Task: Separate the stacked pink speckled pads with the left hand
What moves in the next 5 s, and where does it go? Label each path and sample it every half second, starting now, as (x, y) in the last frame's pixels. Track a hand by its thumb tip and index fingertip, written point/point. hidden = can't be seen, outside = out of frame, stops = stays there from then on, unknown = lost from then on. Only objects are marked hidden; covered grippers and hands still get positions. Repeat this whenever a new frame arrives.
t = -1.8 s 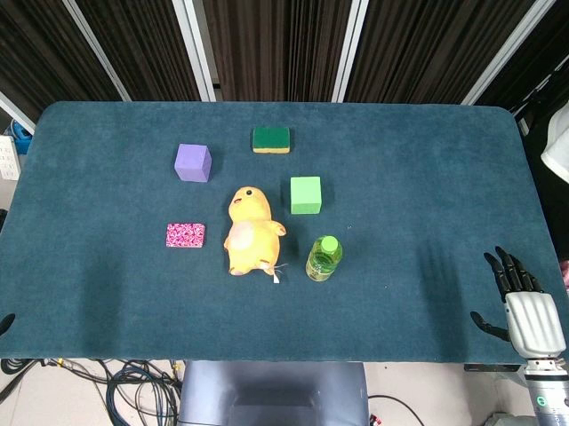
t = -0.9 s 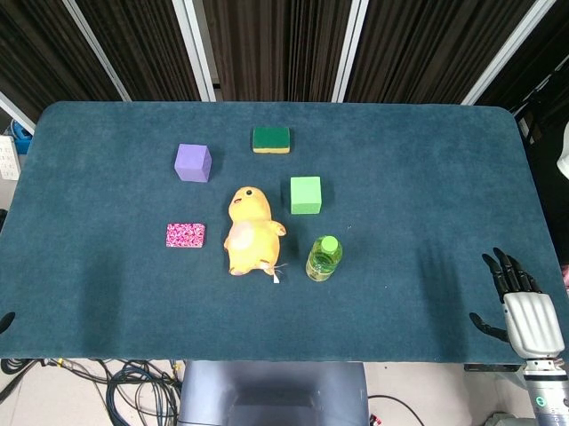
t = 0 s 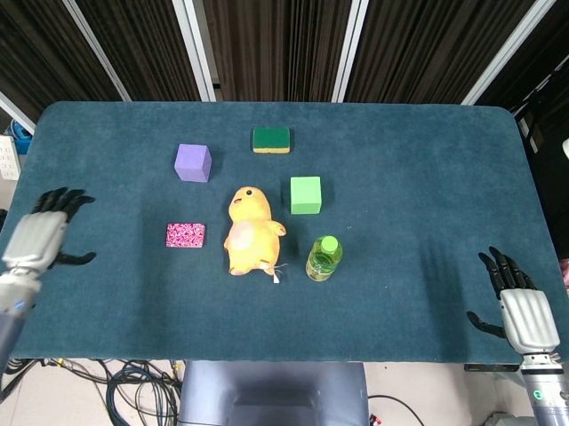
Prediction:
pink speckled pad: (185, 234) (185, 234) (185, 234) (185, 234) (185, 234) (185, 234) (185, 234) (186, 234) (186, 233) (183, 233) (179, 245)
left robot hand: (94, 255)/(94, 200) (164, 251)/(172, 207) (178, 253)/(185, 213) (183, 252)/(190, 217) (185, 250)/(190, 220) (185, 249)/(189, 223) (185, 249)/(188, 223) (186, 249)/(189, 224) (185, 248)/(189, 223) (182, 248)/(186, 222) (179, 259)/(184, 231)

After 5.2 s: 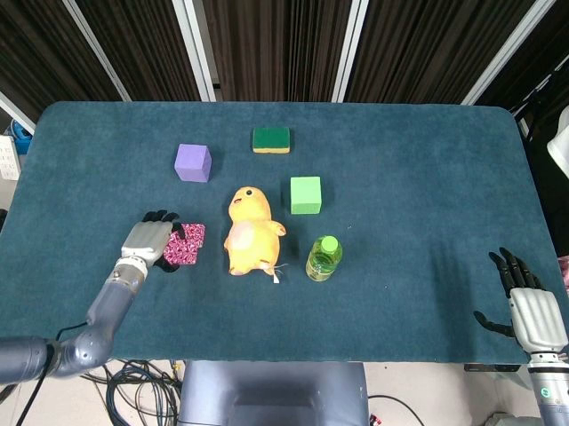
pink speckled pad: (178, 252) (171, 272) (178, 275) stops
left robot hand: (178, 266)/(183, 238) (170, 288)/(174, 258) (176, 291)/(181, 262) (175, 292)/(183, 259) (171, 272)/(177, 237) (176, 253)/(180, 219) (181, 251)/(186, 218) (184, 251)/(188, 220) stops

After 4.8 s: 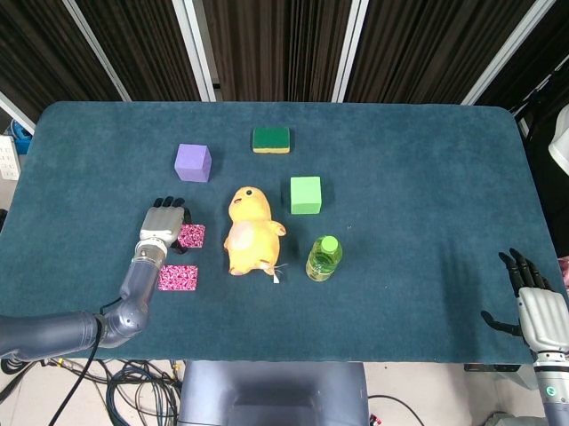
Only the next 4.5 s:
pink speckled pad: (186, 235) (185, 234) (183, 233) (193, 221) (202, 214) (204, 209) stops
left robot hand: (186, 250)/(188, 225) (184, 249)/(188, 223) (183, 248)/(187, 222) (193, 236)/(197, 210) (202, 228)/(206, 202) (205, 224)/(208, 198) (205, 224)/(209, 193) (202, 226)/(207, 192) (168, 238)/(174, 195) (112, 256)/(116, 195)

